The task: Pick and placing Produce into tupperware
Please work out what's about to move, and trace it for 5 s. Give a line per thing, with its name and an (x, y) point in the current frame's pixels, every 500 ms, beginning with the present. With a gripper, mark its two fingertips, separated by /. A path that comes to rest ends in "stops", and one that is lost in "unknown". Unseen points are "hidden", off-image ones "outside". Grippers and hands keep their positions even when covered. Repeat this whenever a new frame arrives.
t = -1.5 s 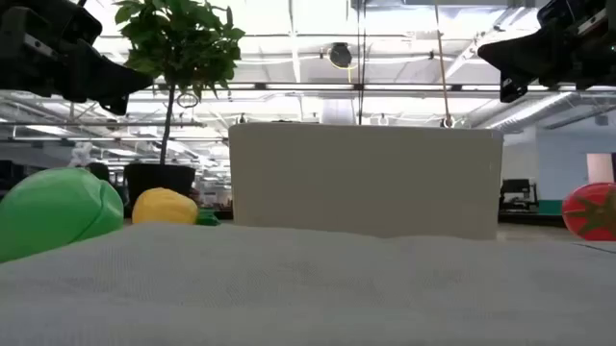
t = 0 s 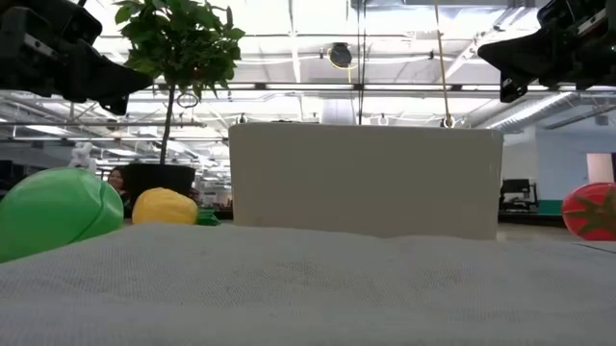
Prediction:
robot's left gripper: (151, 81)/(151, 81) (151, 81)/(151, 81) (151, 81)/(151, 81) (151, 81)/(150, 81) (151, 82)/(151, 81) (151, 81)/(151, 81) (151, 81)/(151, 81) (151, 81)/(151, 81) (152, 66)/(152, 66) (151, 43)/(150, 43) (153, 26)/(153, 26)

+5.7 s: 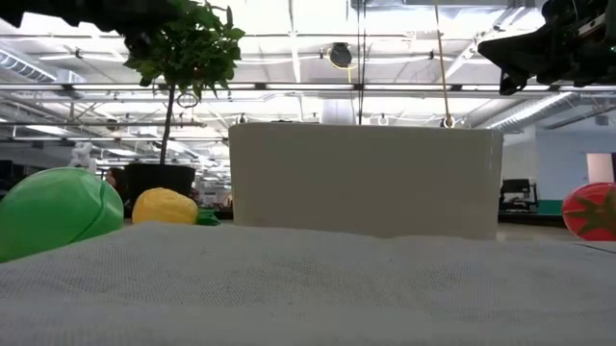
robot's left gripper: (181, 12)/(181, 12) outside outside (208, 23)/(208, 23) (205, 74)/(205, 74) (192, 88)/(192, 72) (177, 101)/(180, 69) (158, 143)/(166, 121) (165, 163)/(172, 136) (161, 209)/(166, 195) (186, 211)/(194, 198)

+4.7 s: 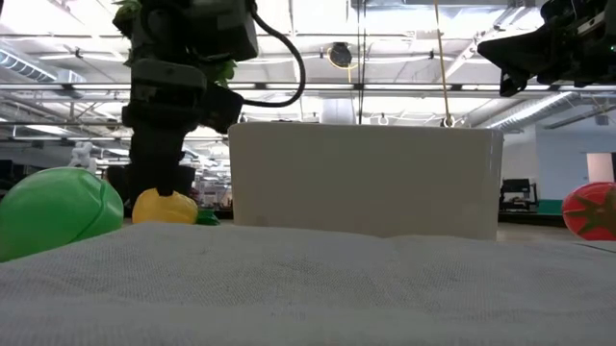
yellow toy pineapple: (172, 210) (172, 210) (172, 210) (174, 210) (167, 203) (187, 131) (208, 61) (218, 64) (272, 82) (323, 99) (353, 110)
robot's left gripper: (168, 212)/(173, 198) (182, 218)/(190, 207) (177, 231)/(180, 225) (176, 232)/(177, 229) (168, 222)/(167, 216) (192, 145)/(192, 128) (206, 77)/(204, 56) (220, 83)/(222, 64) (277, 101)/(279, 79) (351, 99)/(347, 80) (362, 142)/(336, 139)

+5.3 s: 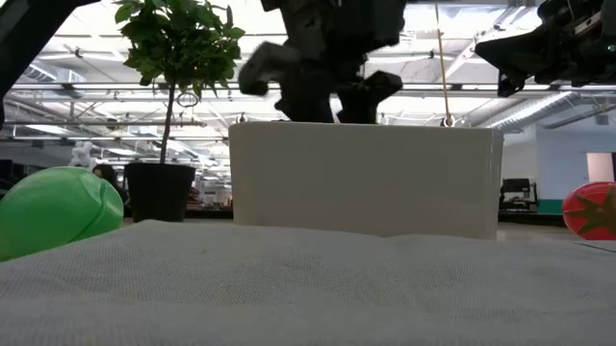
white rectangular container: (366, 183) (366, 183) (366, 183) (364, 183) (361, 183) (358, 183) (355, 184) (352, 184) stops
robot's left gripper: (370, 161)/(340, 164) (354, 166)/(338, 156) (343, 170)/(346, 159) (331, 193)/(331, 188) (325, 220)/(324, 219) (322, 228)/(321, 227) (320, 230)/(318, 229) (315, 225)/(312, 225) (322, 186)/(317, 181) (298, 129)/(292, 127) (277, 57)/(277, 57)

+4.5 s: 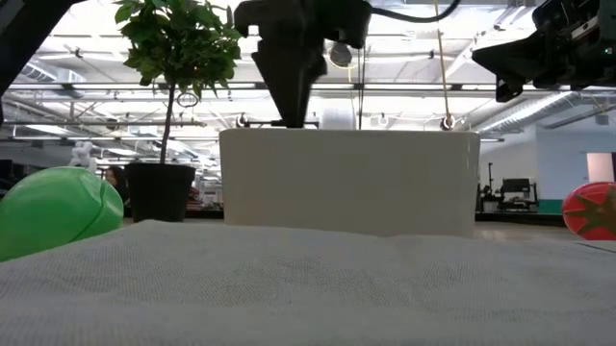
robot's left gripper: (298, 129)/(292, 127) (277, 57)/(277, 57) outside outside (196, 4)/(196, 4) (172, 52)/(172, 52) (172, 61)/(171, 60) (173, 55)/(172, 55) stops
robot's right gripper: (473, 57)/(473, 57) (472, 58)/(472, 58) (472, 59)/(472, 59) (472, 65)/(472, 65) (472, 64)/(472, 64) (472, 58)/(472, 58) (472, 40)/(472, 40) (452, 18)/(452, 18) (440, 7)/(440, 7) (451, 42)/(451, 42) (475, 58)/(475, 58)

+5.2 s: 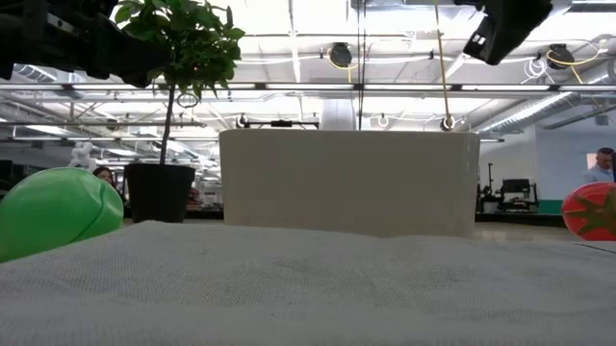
robot's right gripper: (488, 64)/(488, 64) (519, 66)/(519, 66) (554, 55)/(554, 55) (578, 47)/(578, 47) (581, 57)/(581, 57) (585, 80)/(585, 84) (606, 101)/(606, 116) outside (588, 205)/(609, 231) (598, 224)/outside (604, 230)/(613, 243)

